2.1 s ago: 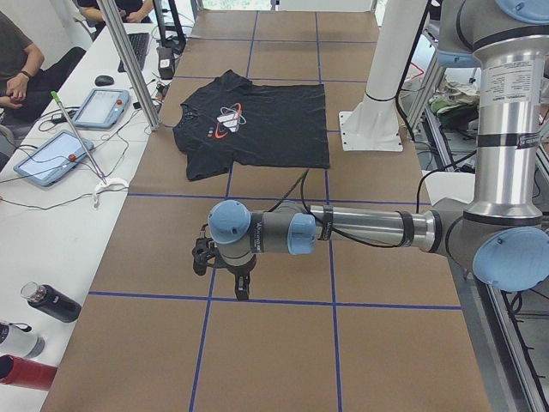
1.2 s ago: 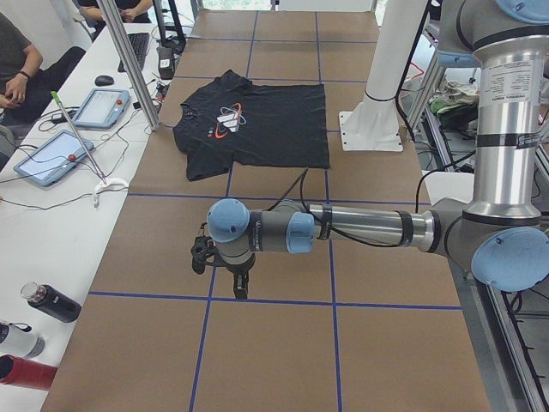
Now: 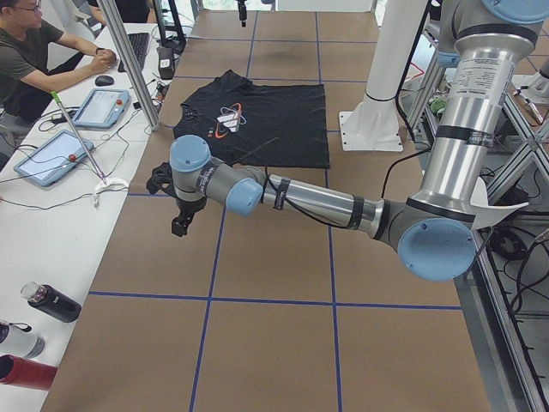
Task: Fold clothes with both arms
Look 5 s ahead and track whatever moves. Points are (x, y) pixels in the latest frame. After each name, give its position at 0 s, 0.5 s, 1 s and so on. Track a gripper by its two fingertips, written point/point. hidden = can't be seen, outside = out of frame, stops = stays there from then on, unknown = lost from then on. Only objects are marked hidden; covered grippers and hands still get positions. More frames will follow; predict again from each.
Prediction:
robot's left gripper: (182, 229)/(199, 206) (178, 214)/(193, 191) (179, 198)/(189, 176) (182, 193)/(191, 171) stops
robot's right gripper: (244, 32)/(241, 26) (234, 45)/(232, 38) (231, 58)/(229, 50) (233, 70)/(231, 61) (233, 73)/(232, 67) (233, 73)/(232, 70) (231, 71)/(231, 71) (228, 69)/(228, 69) (224, 82)/(224, 82) (220, 99)/(220, 99) (219, 100)/(220, 99)

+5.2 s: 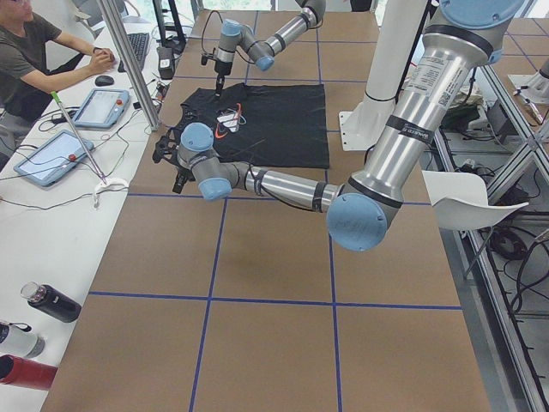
robot's left gripper: (179, 187)/(188, 166) (177, 179)/(185, 159) (186, 173)/(191, 155) (184, 178)/(188, 166) (185, 180)/(188, 170) (187, 179)/(190, 171) (189, 179)/(191, 171) (189, 178)/(191, 172) (189, 177)/(191, 172) (190, 174)/(190, 174) (191, 157)/(191, 157)
robot's right gripper: (219, 99)/(219, 96) (219, 86)/(222, 81) (219, 82)/(222, 78) stops

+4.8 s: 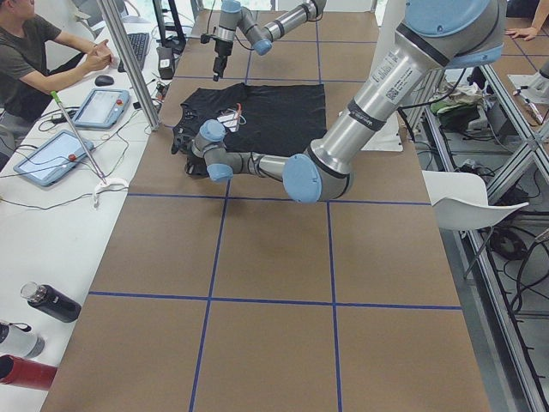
robot's left gripper: (189, 166)/(189, 166) (195, 140)/(195, 140) (209, 121)/(209, 121) (210, 118)/(209, 118) (208, 116)/(208, 115) (210, 115)/(208, 105) (214, 118)/(212, 97) (227, 122)/(223, 101) (245, 127)/(241, 107) (260, 133)/(257, 113) (274, 132)/(271, 112)
robot's right gripper: (218, 81)/(222, 77) (218, 81)/(222, 77) (217, 80)/(222, 76) (216, 78)/(221, 75) (216, 78)/(221, 74) (217, 78)/(222, 74) (219, 76)/(223, 73) (228, 72)/(233, 70) (238, 65)/(243, 63) (254, 63)/(258, 61) (282, 68)/(286, 65)

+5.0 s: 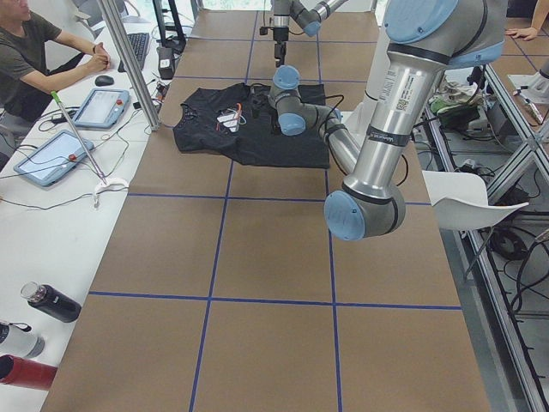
robot's left gripper: (273, 132)/(270, 112) (279, 131)/(276, 111) (279, 129)/(276, 109) (279, 130)/(276, 110) (279, 130)/(276, 110) (279, 130)/(276, 110) (279, 130)/(276, 110) (279, 130)/(276, 110) (279, 131)/(276, 111) (280, 133)/(277, 113) (298, 146)/(295, 128)
robot's right gripper: (279, 67)/(283, 64) (306, 80)/(308, 76) (318, 84)/(320, 79) (320, 87)/(322, 81) (321, 87)/(323, 82) (322, 88)/(323, 83) (322, 88)/(323, 84) (322, 89)/(323, 85) (323, 87)/(323, 87) (323, 85)/(323, 85) (320, 83)/(320, 83)

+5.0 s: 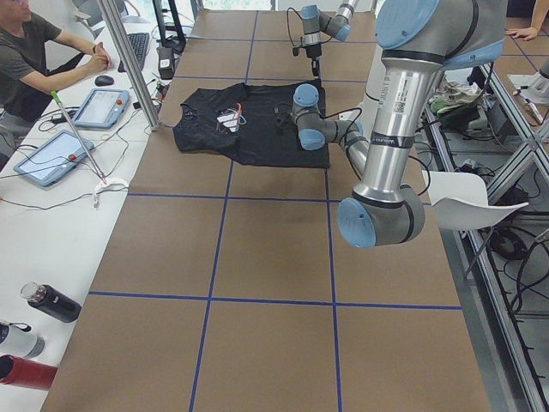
robot's left gripper: (296, 145)/(293, 126) (321, 157)/(316, 140) (331, 164)/(325, 147) (331, 166)/(326, 149) (332, 168)/(326, 151) (331, 167)/(326, 153) (330, 165)/(326, 155) (328, 162)/(325, 154) (327, 162)/(325, 155) (323, 155)/(323, 155) (325, 133)/(325, 132)
robot's right gripper: (320, 83)/(320, 83) (318, 82)/(318, 82) (318, 81)/(319, 81) (319, 81)/(319, 81) (319, 80)/(319, 80) (318, 78)/(318, 78) (317, 77)/(317, 77) (317, 77)/(317, 77) (317, 77)/(317, 77) (315, 76)/(315, 76) (317, 71)/(317, 71)

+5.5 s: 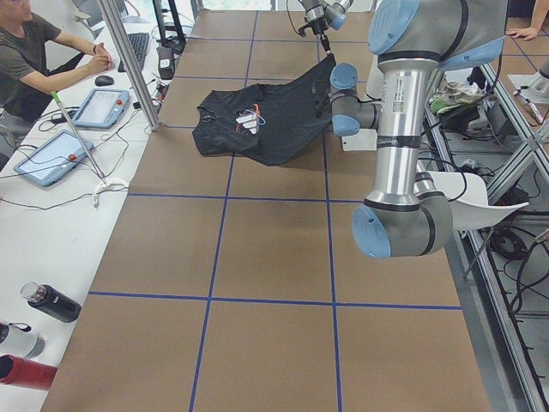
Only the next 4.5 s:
black printed t-shirt: (267, 118) (273, 116) (267, 117) (259, 118) (252, 119) (248, 118) (244, 117) stops
robot's left gripper: (338, 116)/(338, 116) (347, 123)/(347, 123) (339, 114)/(339, 114) (310, 112)/(310, 111) (277, 119)/(277, 119) (255, 122)/(255, 121) (238, 127)/(237, 127) (226, 142)/(226, 141) (221, 141)/(221, 140) (212, 151)/(211, 150)
robot's right gripper: (332, 60)/(332, 60) (339, 54)/(339, 54) (318, 60)/(318, 60) (289, 56)/(289, 56) (270, 48)/(270, 48) (254, 45)/(254, 45) (238, 49)/(238, 49) (231, 62)/(231, 62) (227, 67)/(227, 67) (224, 67)/(224, 67)

